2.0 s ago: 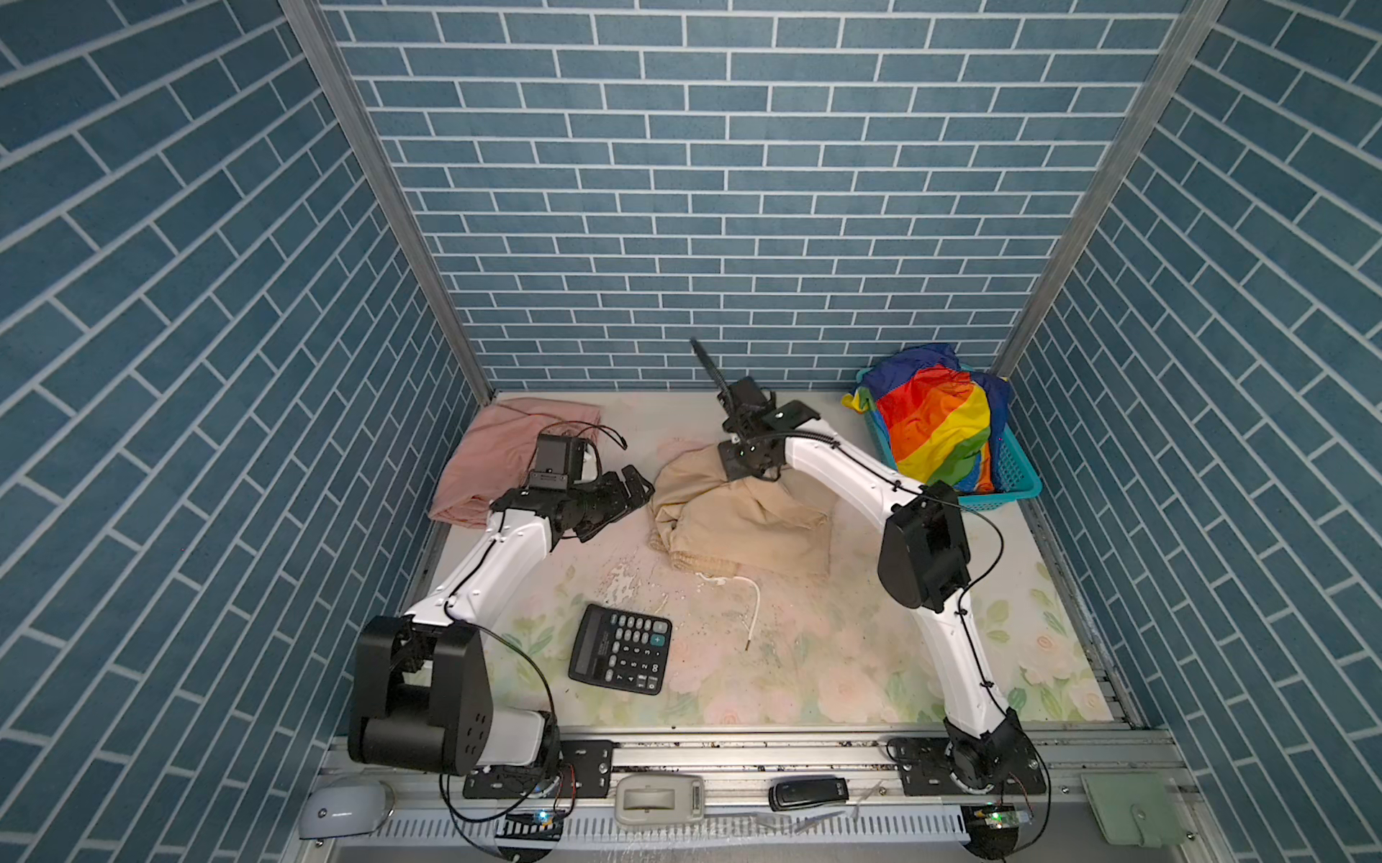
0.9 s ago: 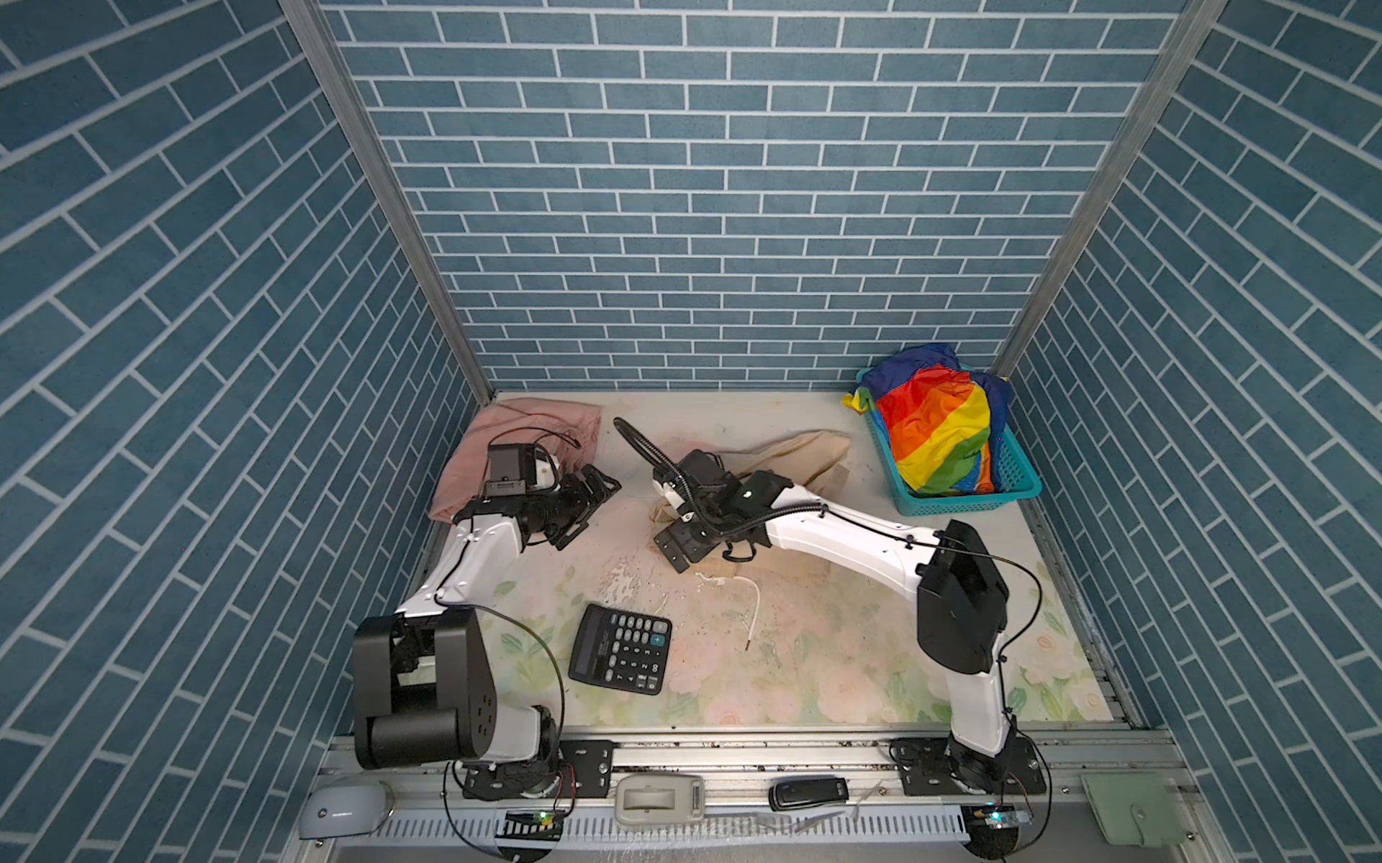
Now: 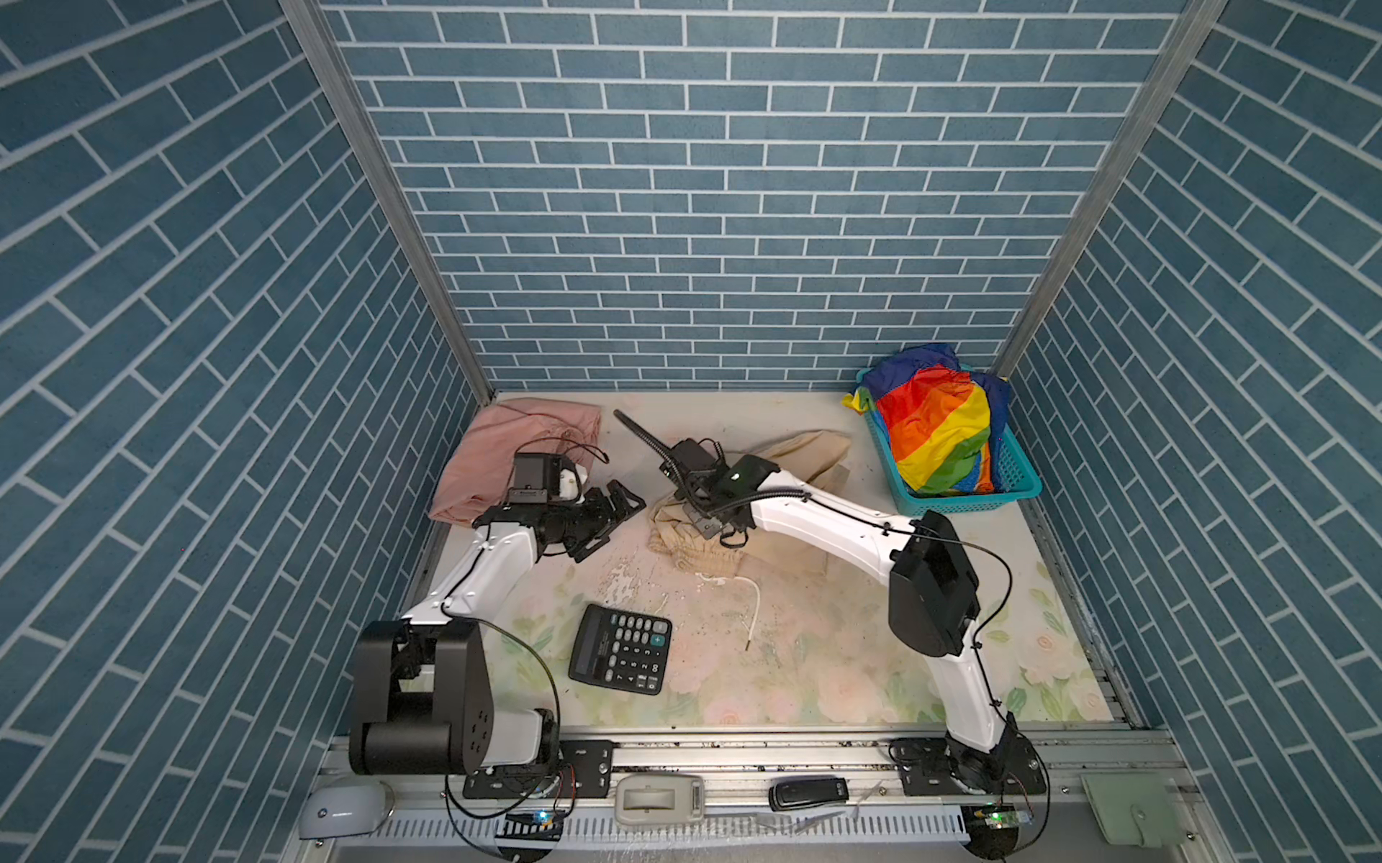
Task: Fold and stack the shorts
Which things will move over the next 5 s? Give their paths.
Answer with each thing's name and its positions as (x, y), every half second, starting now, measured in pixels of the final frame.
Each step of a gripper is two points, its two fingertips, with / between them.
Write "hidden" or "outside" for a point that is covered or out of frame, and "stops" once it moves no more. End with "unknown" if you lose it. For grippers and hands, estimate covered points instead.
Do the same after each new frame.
beige shorts: (758, 509) (777, 496) (813, 490) (818, 490) (814, 483) (802, 434) (789, 385) (781, 386) (745, 438) (775, 343) (777, 397)
robot's left gripper: (610, 536)/(644, 504) (666, 542)/(710, 526) (681, 549)/(725, 535) (698, 533)/(731, 521) (700, 535)/(721, 530) (688, 453)/(690, 452) (621, 339)/(624, 339) (578, 307)/(581, 306) (599, 341)/(600, 340) (643, 258)/(644, 257) (596, 426)/(597, 424)
robot's right gripper: (716, 503)/(717, 502) (877, 435)/(878, 434) (915, 435)/(917, 435) (918, 439)/(919, 439) (912, 438)/(914, 438) (927, 413)/(928, 413) (961, 328)/(962, 329) (1023, 281)/(1025, 281) (919, 323)/(920, 323) (968, 264)/(969, 265) (896, 416)/(897, 416)

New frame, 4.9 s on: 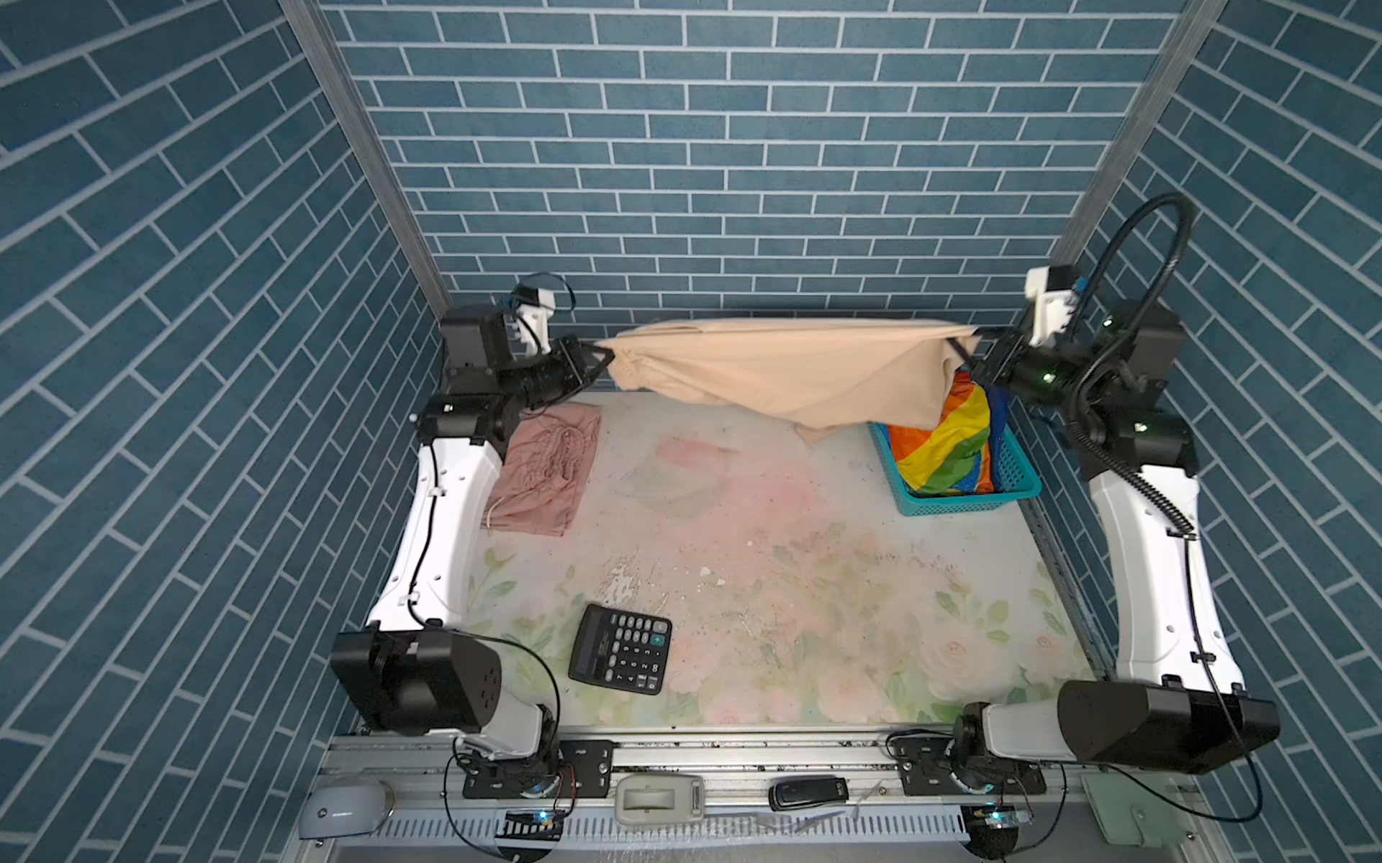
beige shorts: (795, 367) (730, 478) (732, 493) (732, 494) (735, 498) (746, 513) (751, 520) (751, 520) (751, 520) (749, 525) (747, 532)
robot's left gripper: (607, 352)/(608, 351) (588, 529)/(589, 528) (555, 551)/(593, 519) (572, 488)/(610, 457) (630, 507)/(667, 480) (627, 515)/(666, 489) (606, 462)/(647, 448) (612, 457)/(647, 450) (616, 469)/(641, 465) (625, 474)/(626, 474) (617, 460)/(618, 460)
robot's right gripper: (953, 332)/(954, 333) (855, 563)/(856, 563) (845, 580)/(868, 590) (809, 443)/(853, 454) (808, 464)/(840, 468) (847, 515)/(848, 516) (844, 480)/(882, 480) (819, 439)/(867, 440) (818, 428)/(863, 431) (807, 434)/(850, 439) (811, 421)/(854, 426)

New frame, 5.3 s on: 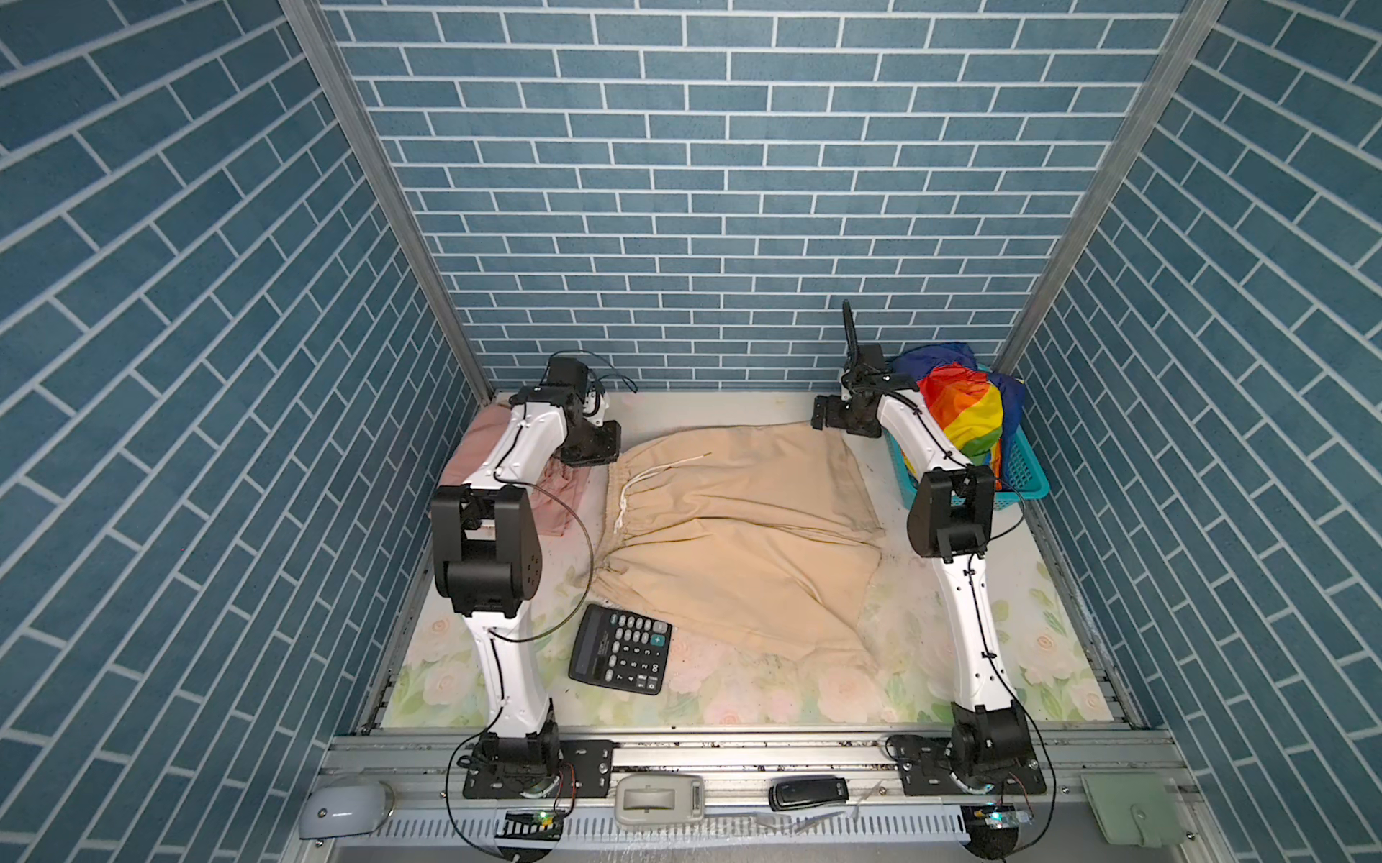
beige shorts: (745, 537) (745, 537) (745, 536) (749, 505) (741, 483) (735, 504) (732, 513) (735, 512) (744, 515) (754, 520) (763, 524)
robot's left gripper: (614, 458)/(615, 458) (616, 461)/(618, 461) (616, 461)/(617, 460) (623, 389)/(624, 388) (611, 379)/(613, 378) (602, 410)/(603, 410) (564, 414)/(583, 403) (543, 451)/(574, 420) (604, 500)/(630, 465) (615, 519)/(625, 482) (622, 475)/(622, 470)
robot's right gripper: (812, 421)/(854, 427) (808, 418)/(844, 426) (820, 419)/(825, 421) (860, 371)/(861, 372) (860, 319)/(861, 320) (815, 466)/(816, 466) (778, 607)/(779, 607) (774, 609)/(776, 609) (863, 592)/(865, 592) (865, 590)/(866, 591) (869, 580)/(871, 580)

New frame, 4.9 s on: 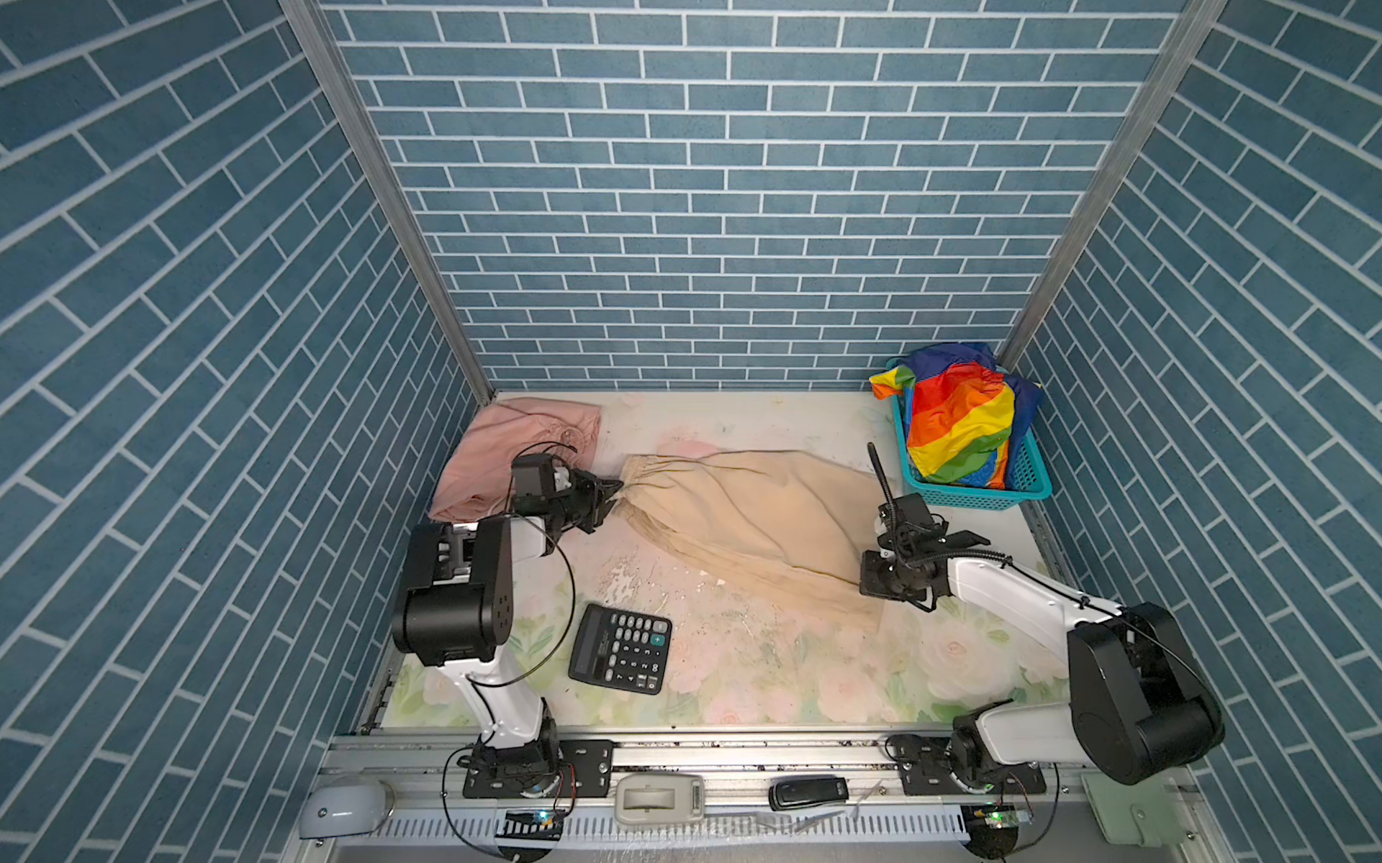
beige shorts: (762, 524) (762, 521) (758, 516) (753, 516) (751, 518) (751, 518) (751, 518) (751, 518) (753, 518) (741, 519) (729, 515)
robot's left gripper: (621, 490)/(622, 483) (629, 406)/(629, 405) (615, 460)/(615, 458) (604, 487)/(604, 485) (583, 486)/(597, 458) (652, 483)/(691, 463) (603, 484)/(646, 468) (613, 491)/(654, 483) (635, 495)/(644, 494) (624, 512)/(629, 510) (610, 495)/(615, 492)
robot's right gripper: (868, 584)/(870, 585) (879, 536)/(881, 536) (856, 598)/(858, 598) (856, 601)/(860, 602) (847, 600)/(893, 610) (823, 545)/(866, 561) (820, 549)/(862, 566) (828, 558)/(870, 576) (831, 553)/(873, 571) (831, 546)/(873, 565) (829, 521)/(865, 534)

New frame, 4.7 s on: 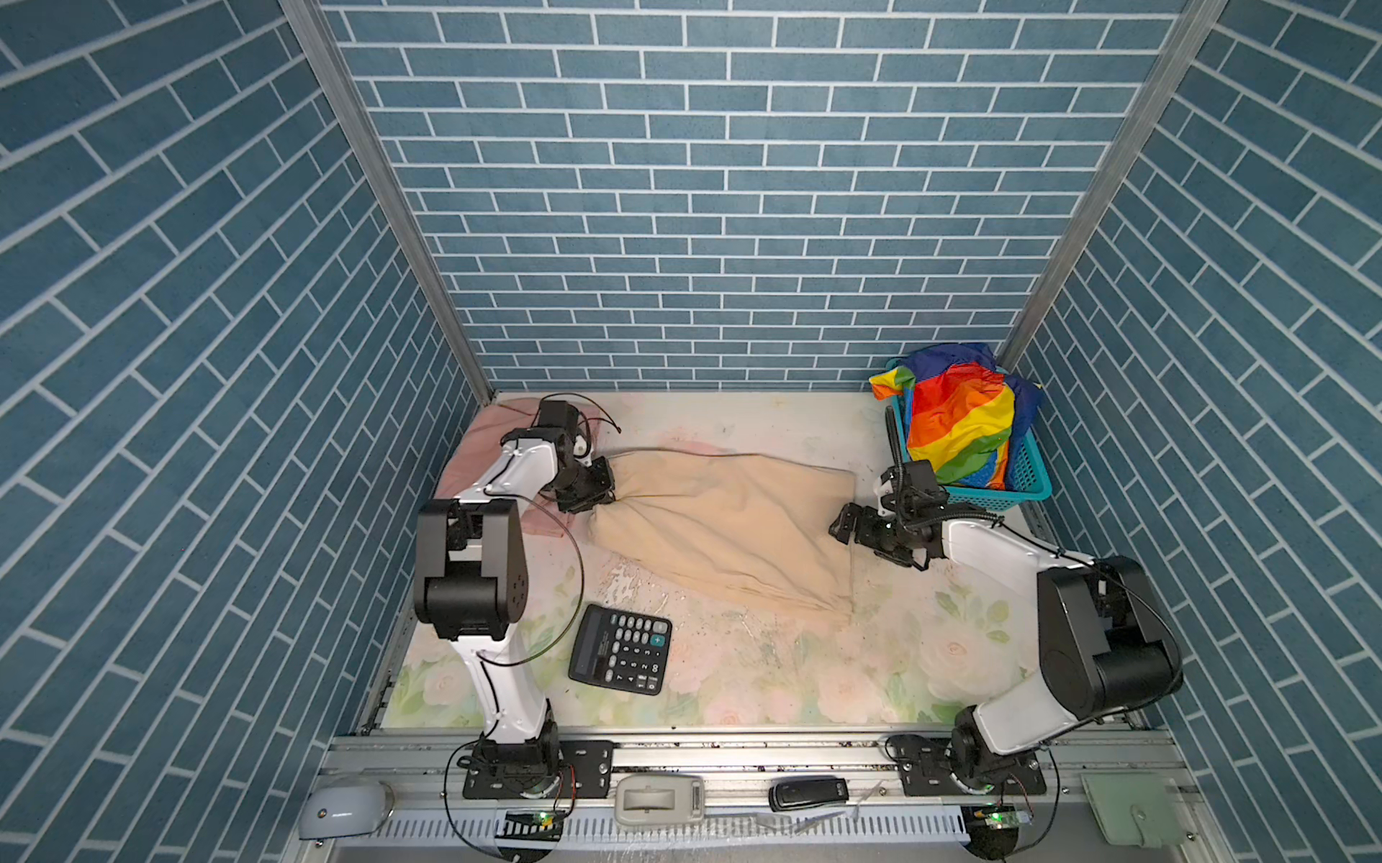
beige shorts: (732, 520) (727, 511) (721, 503) (721, 503) (721, 505) (721, 505) (723, 504) (723, 501) (723, 501) (715, 503) (695, 509)
robot's left gripper: (609, 502)/(615, 499) (609, 494)/(614, 491) (597, 498)/(602, 495) (599, 511)/(604, 507) (601, 507)/(605, 503) (602, 506)/(606, 502) (604, 505)/(608, 501) (608, 500)/(613, 496) (609, 502)/(613, 499) (596, 494)/(601, 491) (567, 483)/(574, 481)
robot's right gripper: (831, 530)/(874, 547) (828, 515)/(852, 522) (824, 484)/(826, 484) (793, 441)/(835, 453) (668, 461)/(697, 473) (659, 438)/(682, 453) (699, 404)/(720, 424) (666, 493)/(691, 504) (668, 557)/(695, 563) (714, 549)/(746, 555) (772, 518)/(815, 524)

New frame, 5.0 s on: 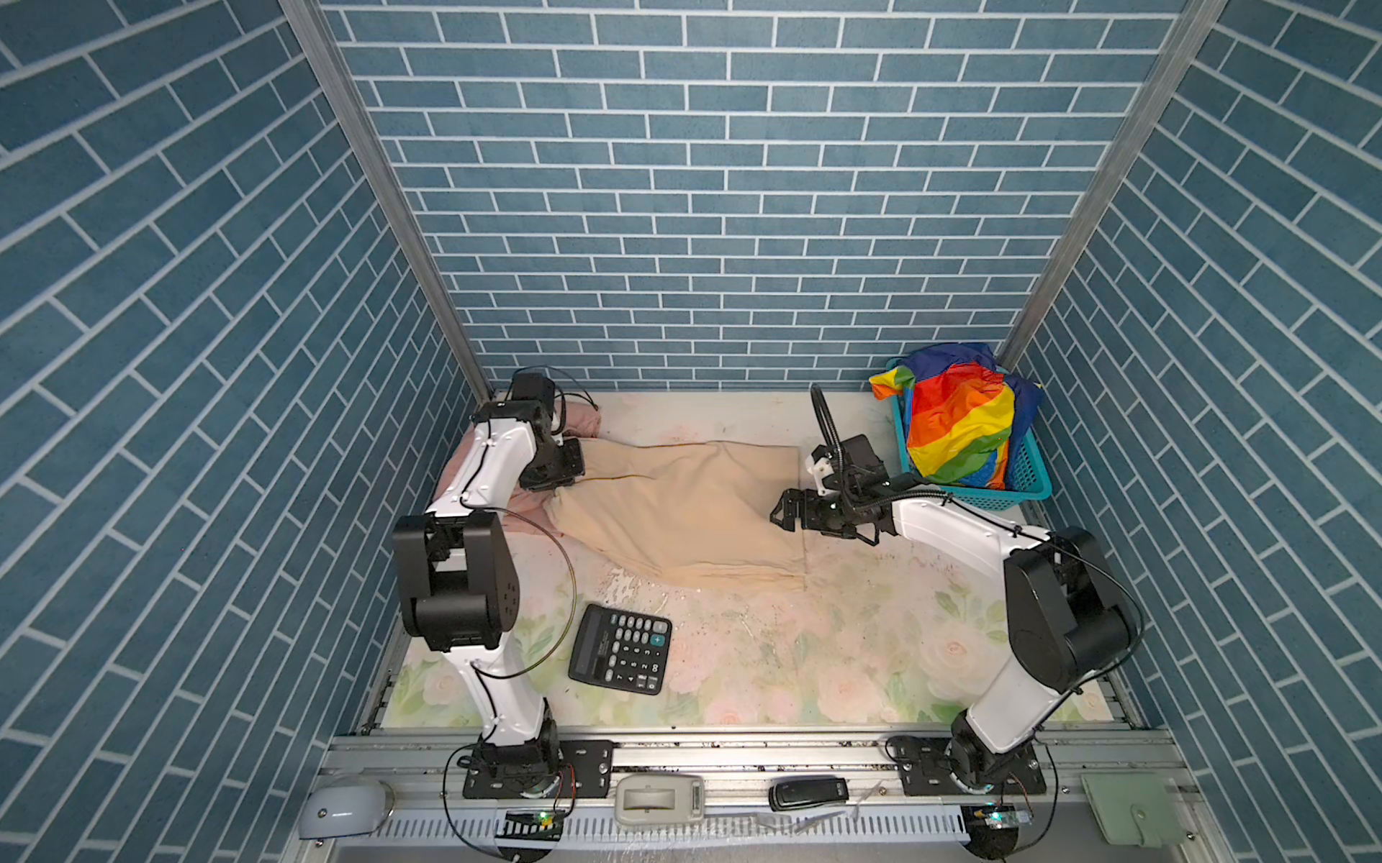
beige shorts: (695, 509) (710, 512) (724, 515) stops
robot's left gripper: (567, 483)/(574, 481) (617, 472)/(623, 472) (674, 475)/(681, 475) (708, 478)/(715, 479) (723, 482)/(729, 482) (715, 488)/(759, 488) (676, 469)/(715, 443) (683, 498)/(699, 458) (682, 513)/(696, 473) (677, 503)/(698, 466) (706, 520)/(730, 483)
robot's right gripper: (772, 518)/(815, 524) (766, 521)/(805, 527) (764, 522)/(796, 528) (761, 520)/(789, 525) (758, 519)/(785, 524) (761, 525)/(791, 532) (779, 509)/(822, 514) (698, 528)/(746, 513) (756, 528)/(805, 517) (807, 512)/(857, 514) (768, 488)/(805, 499)

